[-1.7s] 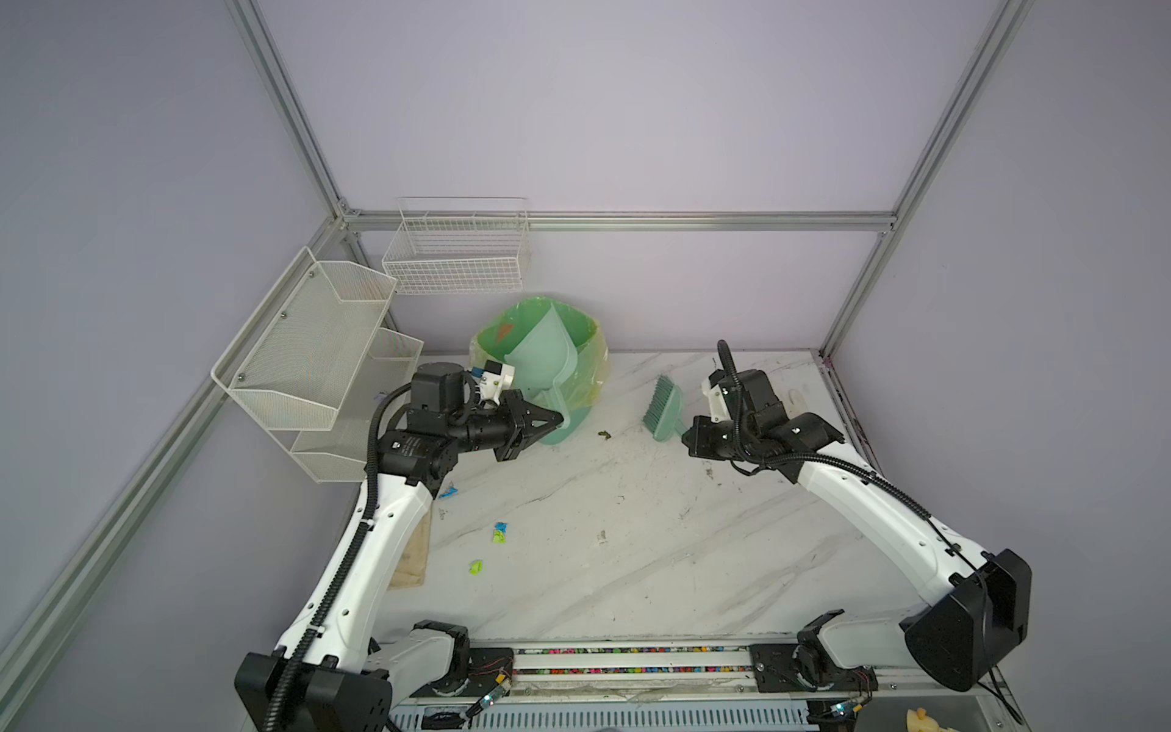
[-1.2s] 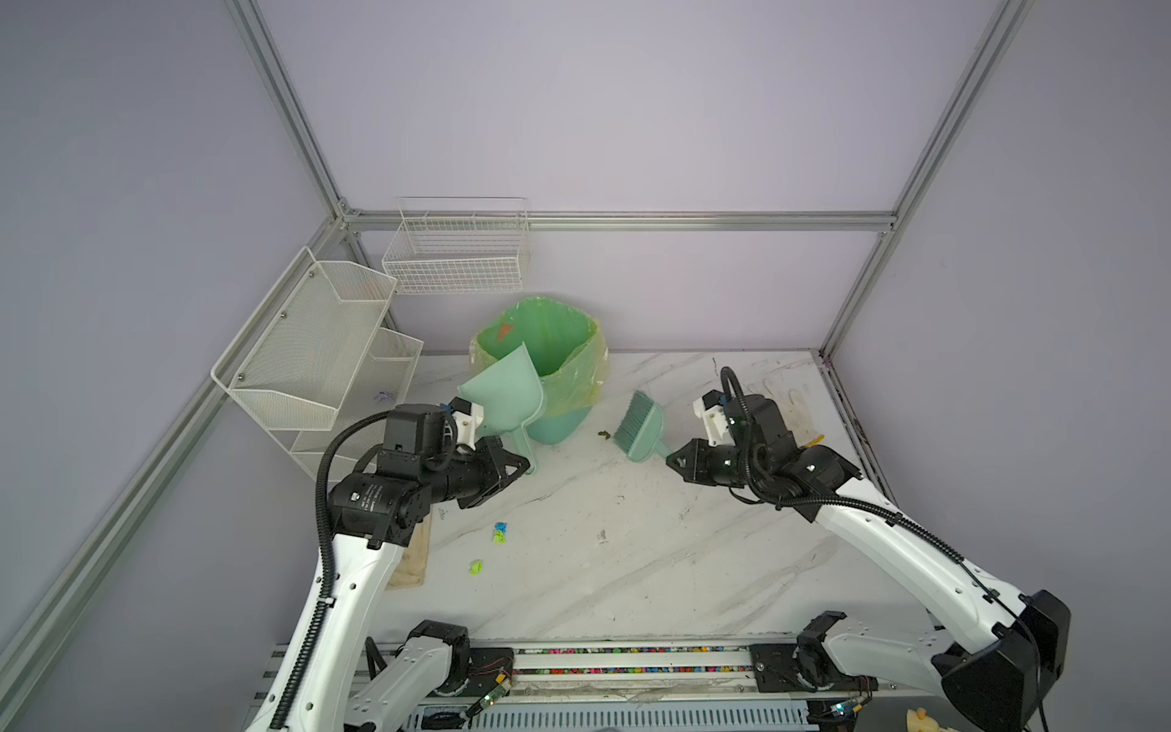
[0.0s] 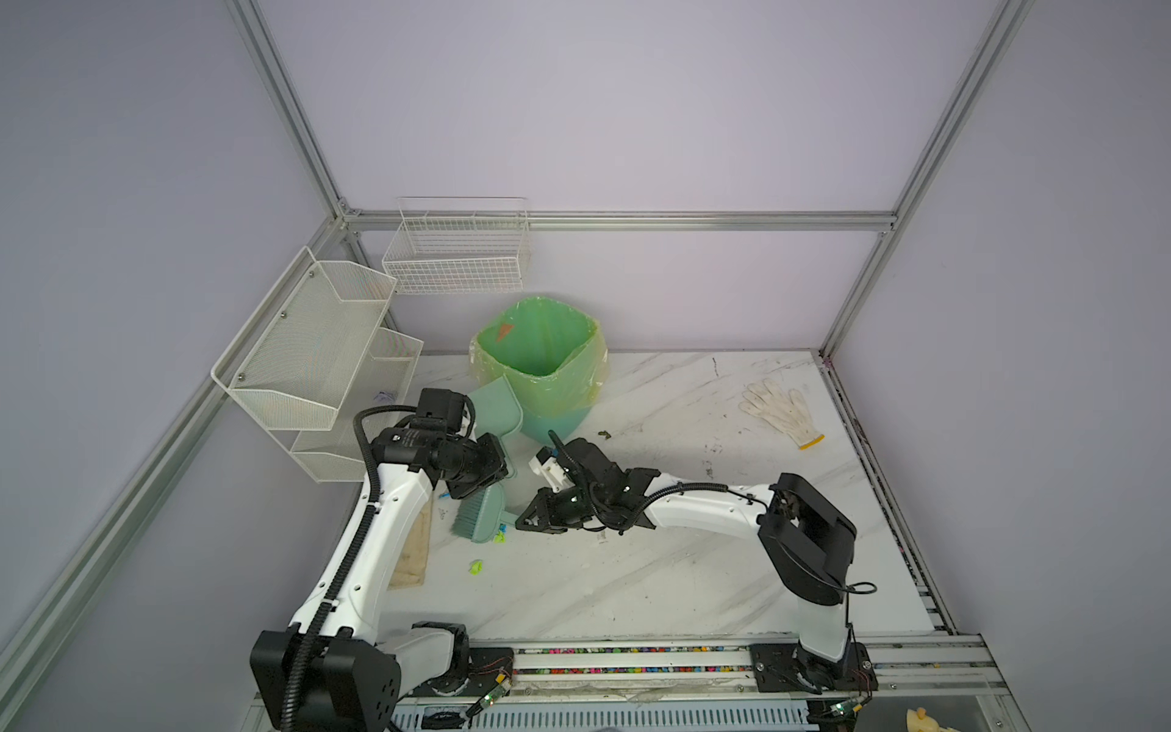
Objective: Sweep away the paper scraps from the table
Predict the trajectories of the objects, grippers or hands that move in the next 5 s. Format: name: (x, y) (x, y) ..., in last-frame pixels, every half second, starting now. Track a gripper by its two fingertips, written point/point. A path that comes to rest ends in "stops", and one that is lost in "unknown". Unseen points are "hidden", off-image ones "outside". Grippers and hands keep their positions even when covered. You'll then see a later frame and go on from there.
green dustpan: (494, 414) (488, 421) (491, 428) (495, 430) (495, 426) (494, 424) (492, 423) (512, 446) (543, 472) (555, 490) (572, 513)
green hand brush: (483, 514) (459, 507) (466, 512) (490, 506) (505, 505) (483, 547) (489, 558) (556, 487) (606, 457) (633, 426) (655, 409)
blue paper scrap: (448, 492) hidden hidden hidden hidden (521, 503) (521, 503) hidden hidden hidden (618, 452)
blue paper scrap: (500, 527) (500, 527) (500, 527) (507, 524) (518, 520) (518, 520) (518, 520) hidden hidden (604, 467) (604, 467)
lime green paper scrap: (498, 538) (498, 538) (498, 538) (508, 534) (523, 529) hidden (523, 529) hidden hidden (602, 479) (602, 479)
lime green paper scrap: (476, 567) (476, 567) (476, 567) (476, 567) (476, 567) hidden hidden hidden (597, 516) hidden hidden
robot's left gripper: (505, 472)/(506, 472) (498, 485)/(499, 484) (496, 495)/(497, 494) (497, 488)/(499, 487) (498, 488)/(499, 487) (495, 487)/(496, 487) (496, 487)/(497, 486) (515, 511)/(516, 510) (538, 533)/(539, 532) (549, 550)/(550, 550) (561, 579)/(562, 579)
robot's right gripper: (517, 526)/(520, 526) (490, 513)/(492, 514) (485, 514)/(488, 515) (534, 523)/(537, 524) (535, 515)/(538, 515) (512, 561)/(515, 561) (525, 565)/(528, 564) (598, 492)/(601, 492) (631, 472)/(634, 473) (643, 428)/(646, 428) (677, 429)/(681, 427)

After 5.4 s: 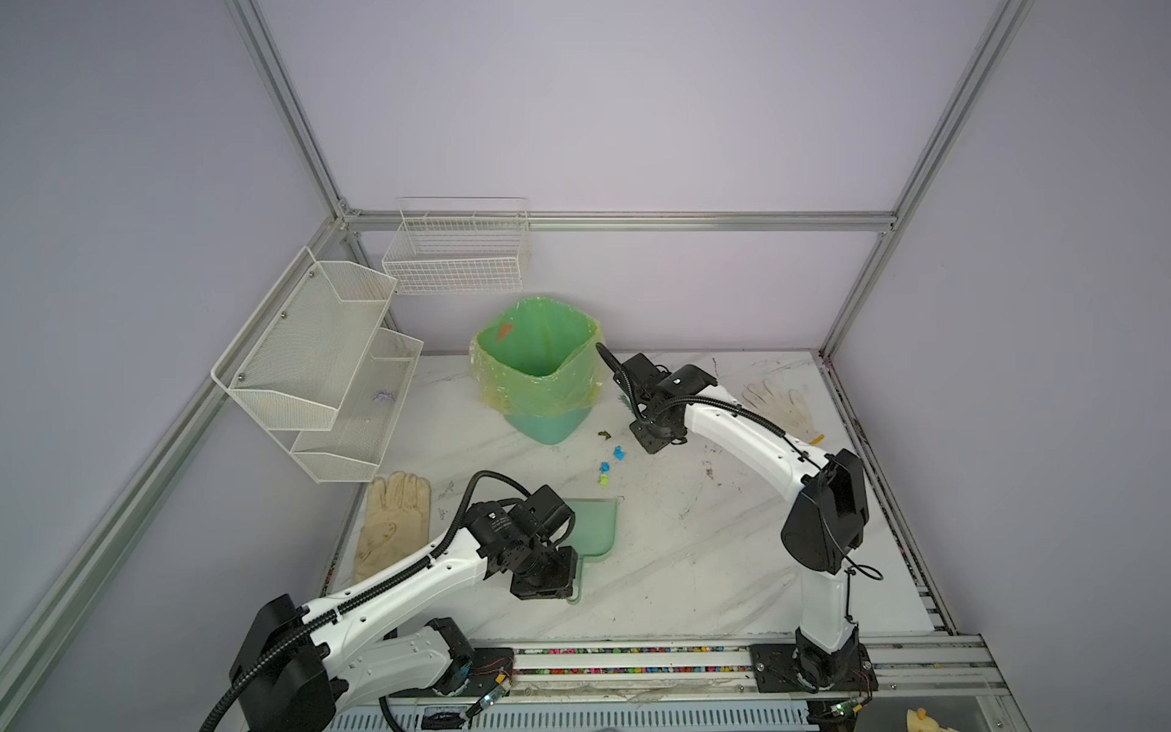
green dustpan: (585, 533) (591, 540) (595, 547) (594, 553) (590, 556) (586, 539) (583, 529) (582, 526) (582, 522) (587, 510) (599, 487)
green hand brush: (633, 406) (626, 417) (622, 431) (618, 437) (611, 451) (604, 477) (599, 489) (599, 475) (619, 436) (643, 424) (658, 408)
blue paper scrap: (618, 452) (618, 453) (618, 456) hidden hidden hidden (595, 511) hidden hidden hidden hidden
blue paper scrap: (604, 467) (604, 467) (604, 467) (604, 467) (600, 474) (587, 501) (580, 516) hidden hidden hidden hidden
lime green paper scrap: (602, 479) (602, 479) (602, 479) (602, 479) (600, 484) (593, 501) (590, 519) (590, 532) (585, 527) (591, 517) (605, 498)
robot's left gripper: (569, 593)/(570, 593) (571, 600)/(572, 600) (576, 605)/(577, 605) (575, 610)/(576, 610) (567, 613)/(568, 613) (564, 592)/(565, 591) (563, 580)/(565, 580) (560, 578)/(561, 578) (557, 571)/(558, 571) (556, 565)/(557, 565) (562, 547)/(563, 547)
robot's right gripper: (657, 435)/(660, 433) (651, 439)/(654, 437) (644, 443)/(647, 441) (641, 445)/(643, 442) (630, 456)/(632, 453) (617, 481)/(620, 478) (620, 521)/(622, 517) (626, 489)/(629, 487) (637, 465)/(640, 464) (662, 450)/(666, 450) (681, 433)/(685, 433)

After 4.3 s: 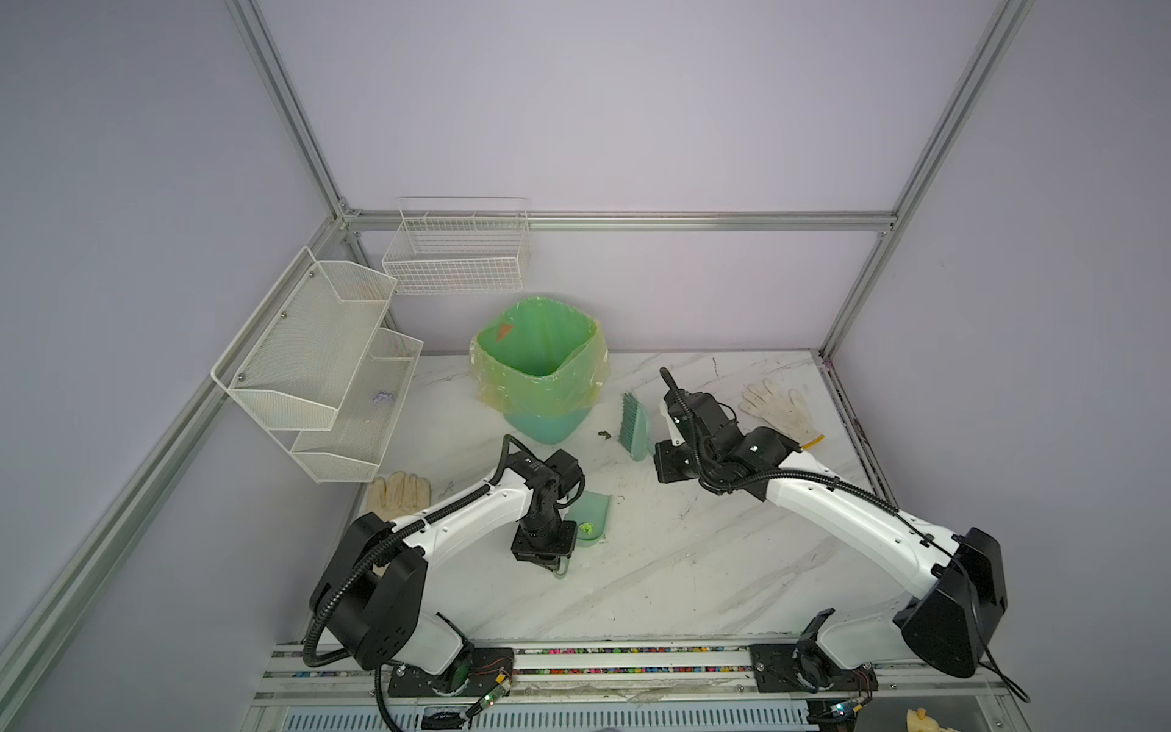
green dustpan: (582, 520) (594, 496) (607, 473) (620, 447) (624, 414) (618, 381) (602, 342) (585, 326) (573, 315) (561, 303) (555, 297)
green hand brush: (637, 430) (652, 414) (667, 399) (678, 384) (677, 376) (679, 373) (681, 370) (682, 368) stops
blue paper scrap: hidden hidden hidden hidden (613, 432) (597, 393) (591, 361) (576, 348) (567, 339) (557, 325) hidden
blue paper scrap: hidden hidden hidden hidden (601, 426) (593, 392) (587, 359) (571, 346) (562, 338) (554, 324) hidden
lime green paper scrap: (585, 525) (599, 506) (613, 486) (627, 464) (632, 433) (628, 399) (615, 361) (600, 340) hidden hidden hidden
lime green paper scrap: (585, 531) (598, 510) (610, 490) (623, 467) (627, 436) (611, 401) (602, 366) (589, 348) hidden hidden hidden
robot's left gripper: (556, 568)/(557, 568) (556, 561)/(557, 561) (574, 532)/(575, 532) (594, 502)/(594, 502) (602, 469)/(603, 469) (602, 440)/(603, 440) (603, 404)/(604, 404) (598, 384)/(598, 384) (588, 369)/(588, 369) (579, 352)/(578, 351) (572, 344)/(571, 344)
robot's right gripper: (656, 459)/(660, 458) (674, 439)/(678, 440) (685, 419)/(689, 419) (689, 415)/(693, 415) (686, 406)/(690, 406) (689, 405)/(692, 405) (691, 403)/(695, 404) stops

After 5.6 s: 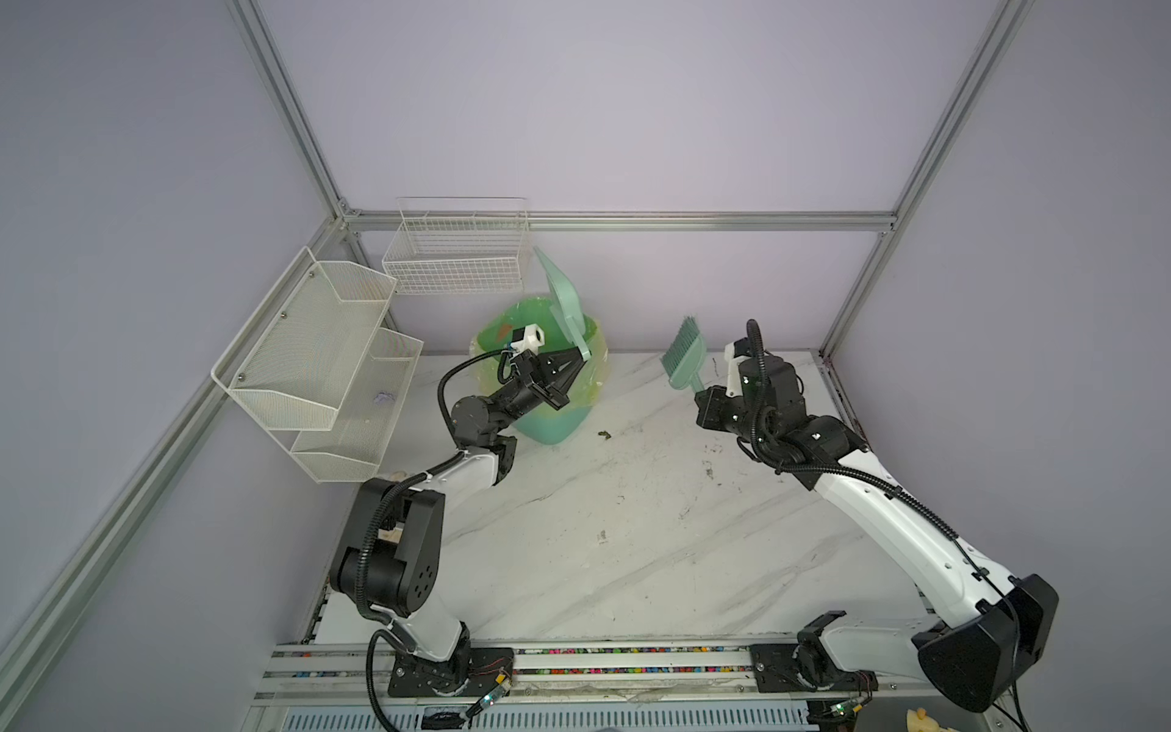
green dustpan: (564, 304) (558, 300) (576, 320) (584, 344) (637, 395) (648, 412) (662, 417) stops
green hand brush: (686, 357) (686, 357) (688, 359) (701, 353) (719, 350) (714, 345) (695, 351) (692, 382) (682, 399) (673, 407) (666, 416)
robot's left gripper: (588, 352)/(587, 352) (584, 352)/(583, 351) (592, 372)/(592, 372) (593, 409)/(593, 408) (613, 452)/(614, 452) (614, 461)/(616, 462) (627, 452)/(628, 453) (633, 447)/(634, 447) stops
robot's right gripper: (699, 396)/(702, 397) (699, 396)/(702, 397) (700, 397)/(703, 398) (712, 389)/(715, 390) (727, 385)/(730, 386) (726, 381)/(728, 382) (710, 391)/(712, 392) (706, 417)/(708, 418) (697, 430)/(698, 432) (686, 436)/(687, 438) (677, 444)/(678, 446)

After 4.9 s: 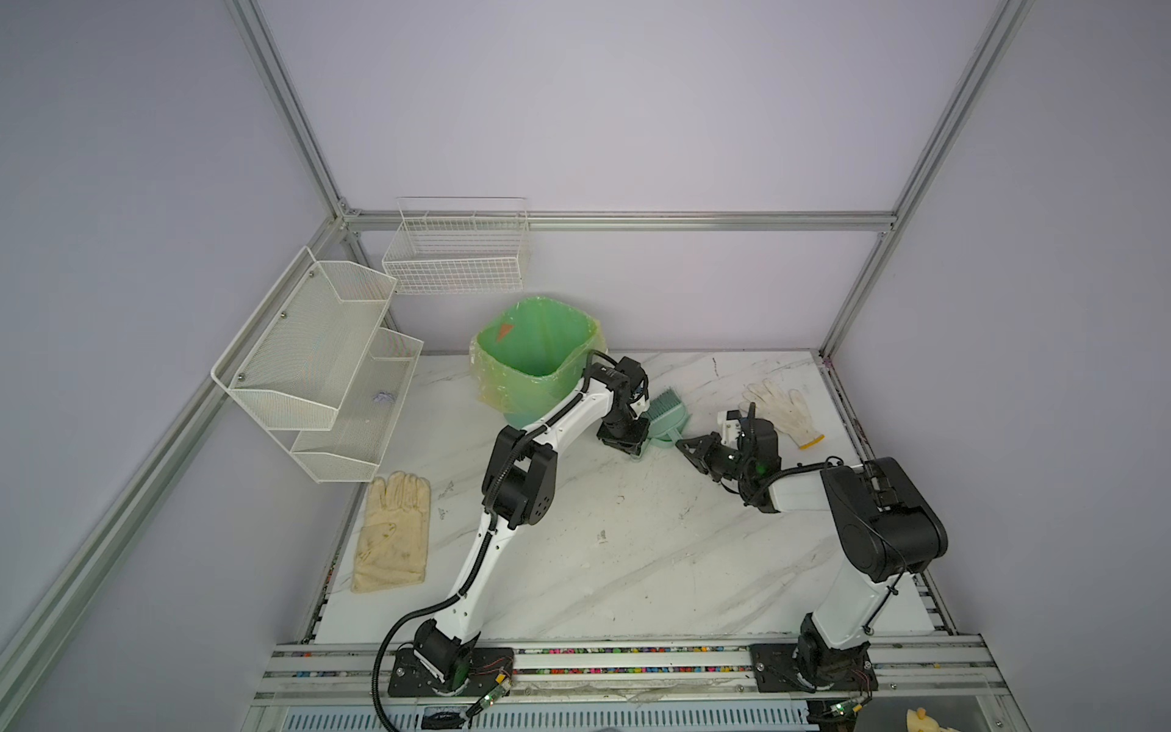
robot's left gripper: (634, 452)/(640, 453) (625, 445)/(639, 448) (627, 422)/(656, 429) (624, 423)/(667, 439) (570, 439)/(618, 454) (473, 449)/(523, 450) (444, 461)/(492, 453) (417, 462)/(464, 447) (435, 463)/(480, 455) stops
robot's right gripper: (678, 444)/(679, 446) (678, 441)/(684, 448) (688, 430)/(701, 443) (699, 416)/(726, 438) (722, 401)/(757, 420) (753, 399)/(796, 417) (770, 417)/(814, 436) (783, 410)/(827, 433) (782, 418)/(825, 442) (776, 424)/(819, 445) (760, 415)/(804, 427)

